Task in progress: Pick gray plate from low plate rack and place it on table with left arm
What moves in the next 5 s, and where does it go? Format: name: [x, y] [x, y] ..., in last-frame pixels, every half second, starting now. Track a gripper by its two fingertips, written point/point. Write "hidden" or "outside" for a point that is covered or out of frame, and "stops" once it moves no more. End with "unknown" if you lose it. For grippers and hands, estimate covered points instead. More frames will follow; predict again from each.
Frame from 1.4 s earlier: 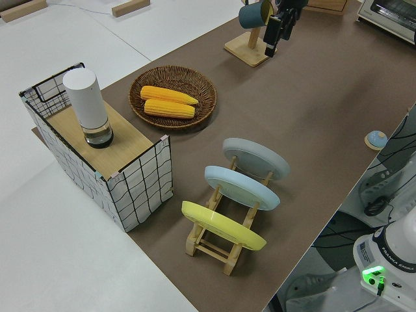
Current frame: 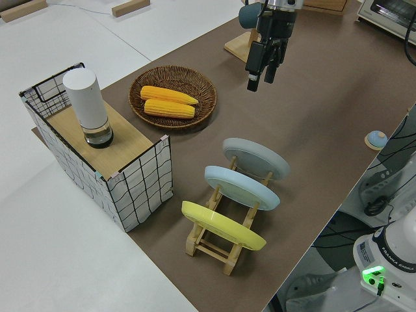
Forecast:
gray plate: [256, 159] [256, 159] [257, 158] [258, 154] [271, 130] [285, 108] [304, 90] [299, 101] [294, 111] [290, 111] [285, 111]
robot's left gripper: [266, 85]/[251, 92] [256, 121]/[241, 128] [249, 145]/[238, 150] [244, 144]/[241, 146] [248, 129]/[245, 130] [273, 98]/[270, 100] [290, 85]/[288, 88] [291, 96]/[289, 99] [293, 92]/[283, 106] [289, 86]/[276, 104] [273, 65]/[261, 85]

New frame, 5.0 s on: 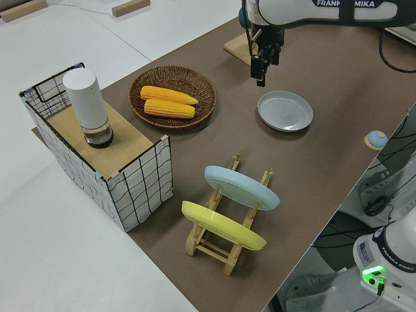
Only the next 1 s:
robot's left gripper: [273, 65]/[261, 85] [271, 42]/[256, 60] [272, 32]/[257, 49]

